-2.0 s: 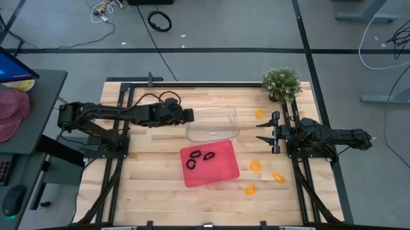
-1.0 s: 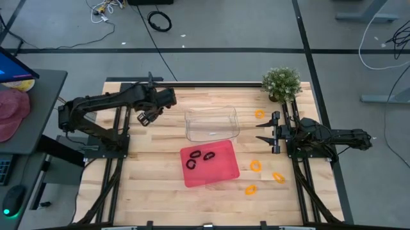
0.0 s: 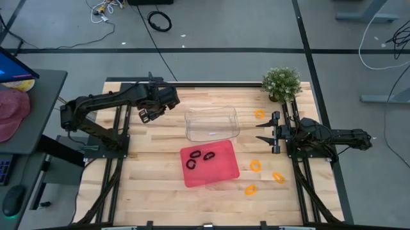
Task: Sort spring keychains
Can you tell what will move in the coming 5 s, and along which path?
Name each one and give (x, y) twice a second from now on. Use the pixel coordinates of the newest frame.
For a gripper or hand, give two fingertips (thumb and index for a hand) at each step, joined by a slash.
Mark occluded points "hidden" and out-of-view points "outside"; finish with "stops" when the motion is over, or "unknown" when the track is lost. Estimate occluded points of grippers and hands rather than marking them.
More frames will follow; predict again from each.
robot's left gripper: (161, 114)/(170, 108) (160, 114)/(169, 108) (154, 112)/(162, 105) (155, 112)/(163, 106) (155, 107)/(162, 101) (154, 105)/(162, 99) (152, 103)/(160, 96) (150, 100)/(158, 94) (152, 100)/(159, 94) (159, 100)/(166, 94) (156, 99)/(162, 92)

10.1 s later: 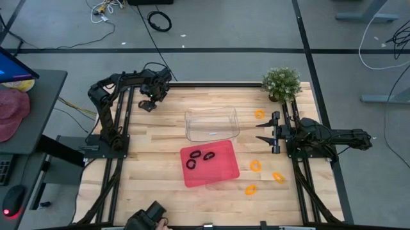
black spring keychain: (152, 105) (152, 105) (152, 105) (152, 105) (151, 105) (150, 105) (145, 104) stops
human hand: (154, 228)/(163, 219) (154, 228)/(163, 219) (154, 228)/(163, 219) (154, 228)/(162, 220) (152, 228)/(160, 220) (152, 228)/(160, 219) (150, 227)/(158, 217) (145, 226)/(154, 215) (141, 224)/(150, 212) (138, 223)/(148, 210) (136, 223)/(146, 208)
robot's left gripper: (156, 109)/(162, 102) (156, 109)/(162, 102) (156, 109)/(162, 102) (156, 108)/(161, 101) (154, 106)/(160, 100) (154, 105)/(159, 98) (152, 102)/(158, 95) (149, 101)/(154, 94) (146, 100)/(151, 93) (146, 98)/(150, 91) (144, 97)/(148, 90)

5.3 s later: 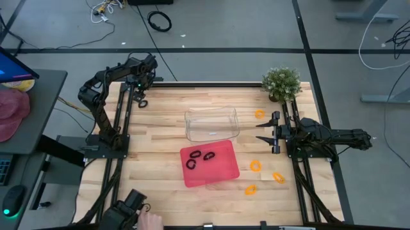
robot's left gripper: (143, 97)/(148, 90) (143, 98)/(148, 90) (142, 100)/(146, 92) (140, 100)/(144, 93) (141, 100)/(145, 92) (139, 100)/(143, 94) (141, 101)/(144, 95) (141, 102)/(144, 96) (141, 103)/(145, 96) (142, 103)/(146, 97) (145, 105)/(149, 99)

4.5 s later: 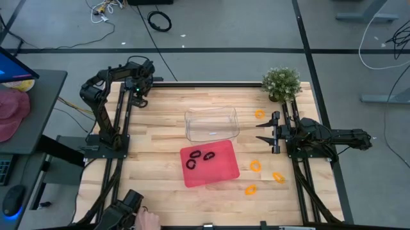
black spring keychain: (143, 103) (143, 103) (143, 103) (144, 102) (144, 100) (144, 100) (143, 100) (144, 99) (144, 98) stops
human hand: (134, 222)/(142, 208) (138, 221)/(146, 207) (138, 221)/(146, 207) (138, 220)/(143, 209) (137, 220)/(141, 210) (137, 220)/(141, 210) (137, 221)/(141, 212) (138, 223)/(142, 215) (137, 226)/(142, 218) outside outside
robot's left gripper: (142, 103)/(146, 97) (145, 105)/(149, 99) (145, 105)/(149, 99) (146, 102)/(147, 100) (146, 101)/(146, 100) (145, 101)/(146, 100) (145, 100)/(145, 100) (147, 98)/(147, 98) (147, 97)/(147, 96) (147, 95)/(147, 95) (150, 94)/(150, 94)

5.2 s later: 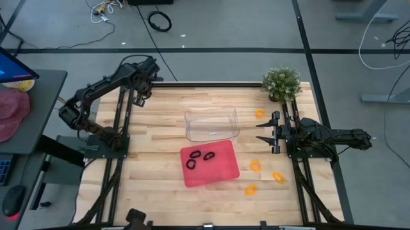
robot's left gripper: (149, 92)/(150, 92) (154, 92)/(154, 92) (161, 93)/(161, 93) (167, 95)/(167, 95) (175, 89)/(175, 89) (176, 79)/(176, 79) (190, 88)/(190, 87) (191, 94)/(191, 94) (191, 99)/(191, 99) (194, 106)/(194, 106) (196, 114)/(196, 114)

